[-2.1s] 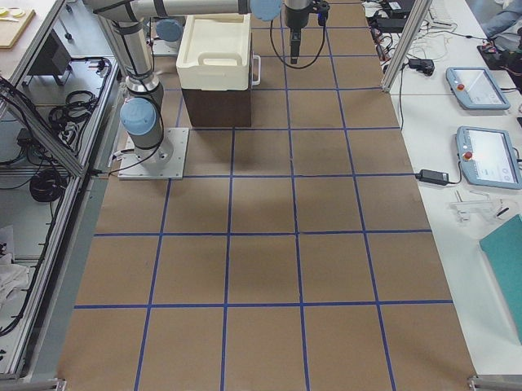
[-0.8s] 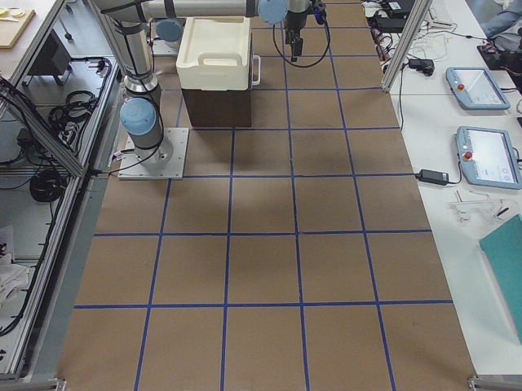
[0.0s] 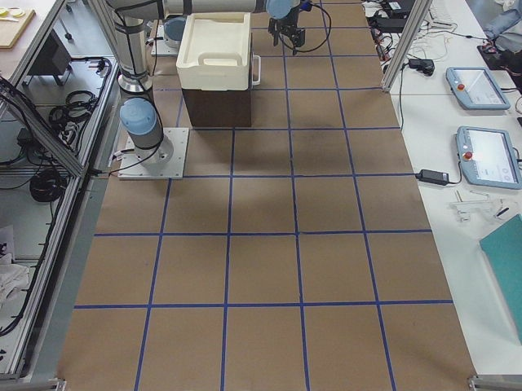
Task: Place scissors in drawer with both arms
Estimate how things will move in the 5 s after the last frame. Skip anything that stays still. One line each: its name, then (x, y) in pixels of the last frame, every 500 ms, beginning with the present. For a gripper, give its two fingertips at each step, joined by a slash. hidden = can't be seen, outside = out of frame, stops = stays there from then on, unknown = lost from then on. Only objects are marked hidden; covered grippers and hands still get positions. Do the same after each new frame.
robot's left gripper: outside outside outside outside/(280, 1) (300, 4)/(285, 6) (301, 10)/(287, 12) (302, 14)/(287, 15) (302, 16)/(289, 16) (298, 16)/(293, 16) (301, 13)/(295, 13) (307, 7)/(301, 8)
robot's right gripper: (278, 47)/(295, 56) (269, 49)/(288, 56) (265, 53)/(285, 58) (261, 62)/(281, 66) (259, 66)/(278, 70) (258, 68)/(277, 73) (258, 69)/(276, 74) (255, 69)/(274, 74) (255, 70)/(273, 75) stops

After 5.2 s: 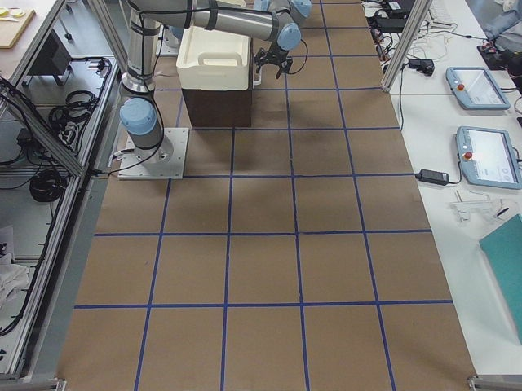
wooden drawer with white handle: (232, 72) (237, 72) (241, 72) (246, 73) (251, 73) (262, 74) (266, 74) (270, 75) (272, 75) stops
robot's right gripper: (257, 73)/(275, 78) (262, 72)/(281, 77) (268, 73)/(286, 78) (274, 74)/(292, 78) (279, 75)/(298, 78) (288, 75)/(306, 78) (293, 75)/(312, 78) (297, 76)/(316, 78) (300, 76)/(319, 78) (301, 77)/(320, 78) (302, 73)/(322, 74)

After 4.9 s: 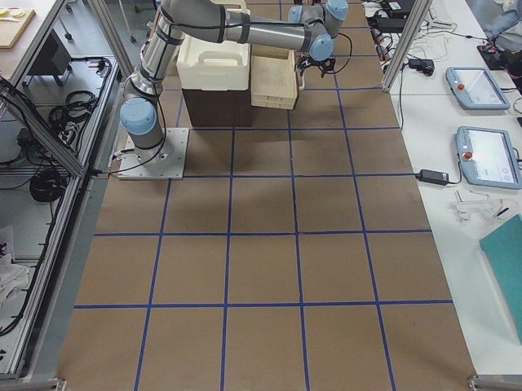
orange and grey scissors: hidden hidden hidden (285, 26) (283, 37) (279, 47) (275, 56) (271, 66) (270, 69) stops
robot's left gripper: (310, 13)/(302, 14) (307, 15)/(300, 15) (303, 19)/(295, 19) (297, 28)/(289, 29) (289, 42)/(281, 42) (280, 55)/(272, 54) (273, 62)/(265, 61) (273, 63)/(265, 62) (281, 51)/(264, 53) (295, 14)/(283, 22) outside/(285, 2)
robot's right gripper: (302, 75)/(321, 76) (302, 64)/(323, 66) (301, 51)/(324, 54) (284, 37)/(306, 46) (280, 31)/(296, 45) (280, 30)/(290, 48) (278, 33)/(284, 51) (276, 39)/(279, 56) stops

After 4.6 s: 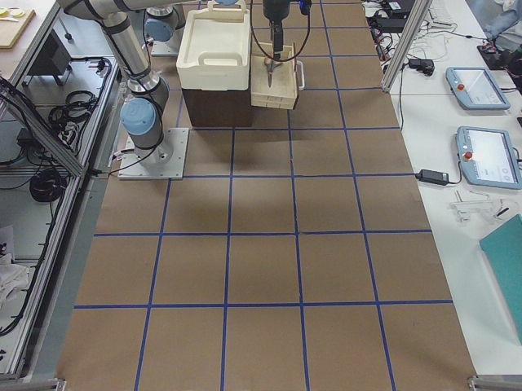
robot's left gripper: (294, 7)/(285, 16) outside outside outside outside stops

